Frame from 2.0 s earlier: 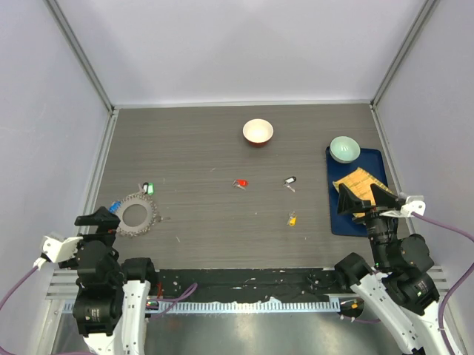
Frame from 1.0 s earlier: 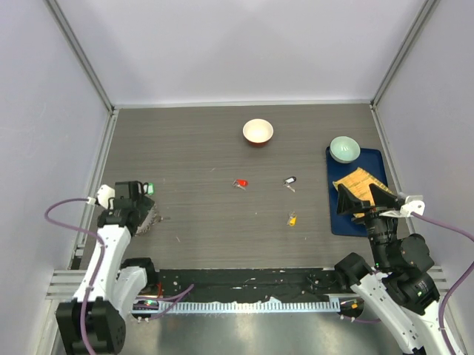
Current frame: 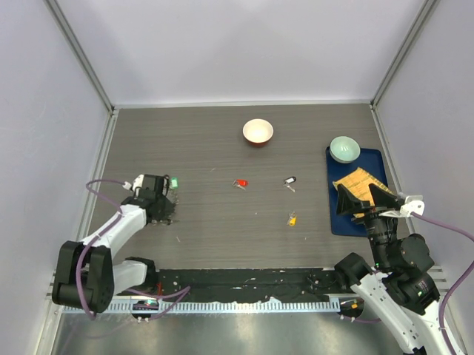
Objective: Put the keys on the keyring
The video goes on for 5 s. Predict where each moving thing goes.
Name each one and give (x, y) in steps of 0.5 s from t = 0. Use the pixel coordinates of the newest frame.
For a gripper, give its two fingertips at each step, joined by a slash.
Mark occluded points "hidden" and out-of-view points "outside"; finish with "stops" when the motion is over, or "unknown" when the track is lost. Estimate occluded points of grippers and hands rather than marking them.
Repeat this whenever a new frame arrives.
metal keyring disc with tagged keys: (156, 205) (180, 219) (185, 220) (189, 219) (192, 218) (192, 218) (190, 218) (189, 217) (189, 218) (190, 219) (194, 220)
robot's left gripper: (171, 211)/(171, 211) (192, 230)/(192, 230) (206, 224)/(218, 210) (168, 197)/(189, 182) (146, 191)/(174, 186) (138, 193)/(166, 187) (137, 194)/(165, 187) (137, 194)/(165, 188) stops
robot's right gripper: (339, 183)/(370, 182) (336, 184)/(367, 182) (322, 189)/(351, 179) (268, 197)/(289, 185) (221, 230)/(231, 221) (212, 229)/(217, 225) (208, 230)/(212, 226) (208, 229)/(214, 224) (201, 224)/(206, 220) (202, 228)/(207, 224) (208, 228)/(208, 227)

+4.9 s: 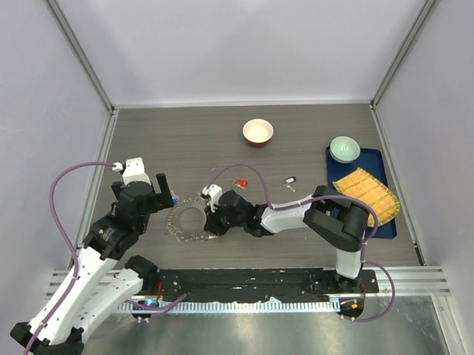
metal keyring disc with tagged keys: (190, 219) (208, 226) (221, 224) (232, 228) (226, 227) (225, 236) (228, 234) (230, 239) (223, 220) (223, 227) (215, 224)
robot's left gripper: (139, 194)/(167, 189) (157, 194)/(182, 196) (203, 197)/(214, 211) (222, 207)/(226, 218) (224, 209)/(226, 220) (225, 214)/(226, 223) (228, 214)/(228, 220) (229, 217)/(229, 217) (223, 209)/(223, 209) (219, 211)/(219, 211) (209, 207)/(209, 207)
robot's right gripper: (206, 228)/(207, 227) (211, 216)/(211, 216) (224, 208)/(225, 207) (228, 211)/(228, 211) (227, 213)/(227, 213) (227, 215)/(227, 214) (228, 216)/(228, 215) (228, 216)/(229, 213) (235, 199)/(246, 181) (241, 194)/(254, 179) (243, 192)/(255, 181)

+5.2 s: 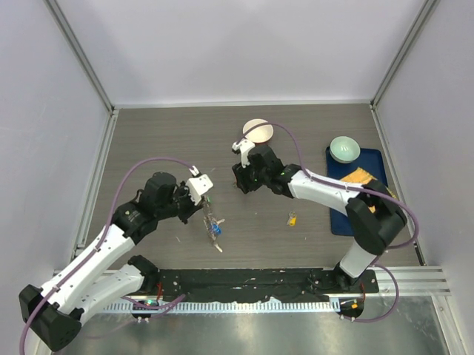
key with red tag: (240, 183) (240, 183) hidden hidden hidden (239, 186) (239, 199) (243, 204) (256, 209) (247, 199) (241, 192)
robot's left gripper: (203, 205)/(203, 205) (198, 201)/(198, 201) (198, 201)/(198, 201) (198, 201)/(198, 201) (200, 202)/(200, 202) (207, 208)/(207, 208) (215, 205)/(215, 205) (206, 204)/(206, 204) (200, 200)/(200, 200) stops
robot's right gripper: (238, 185)/(248, 178) (237, 178)/(245, 175) (233, 180)/(239, 178) (235, 179)/(237, 179) (238, 182)/(238, 182) (237, 178)/(238, 177) (236, 196)/(236, 195) (246, 200)/(247, 199) (256, 204)/(257, 204) (245, 195)/(246, 195) (241, 193)/(243, 191)

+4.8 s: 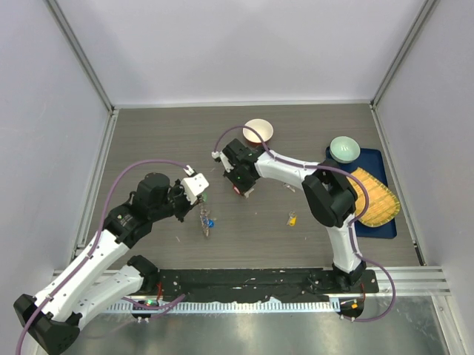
metal keyring disc with tagged keys: (206, 217) (206, 217) (206, 217) (206, 217) (206, 217) (206, 217) (206, 217) (207, 219) (213, 222) (217, 229) (219, 233)
key with red tag: (241, 192) (240, 192) (238, 192) (238, 192) (238, 192) (238, 192) (237, 191) (236, 192) (236, 200) (236, 212) (230, 218)
robot's left gripper: (199, 200)/(199, 200) (200, 200)/(200, 200) (200, 200)/(200, 200) (200, 200)/(200, 200) (200, 200)/(200, 200) (200, 201)/(200, 201) (200, 201)/(200, 201) (201, 201)/(201, 201) (207, 207)/(207, 207) (214, 217)/(214, 217) (217, 222)/(217, 222)
robot's right gripper: (242, 193)/(243, 193) (238, 194)/(245, 188) (244, 200)/(249, 194) (242, 192)/(246, 187) (240, 194)/(244, 189) (241, 195)/(244, 190) (240, 194)/(243, 191) (242, 192)/(243, 192) (240, 196)/(240, 195) (237, 209)/(237, 208) (231, 213)/(231, 212)

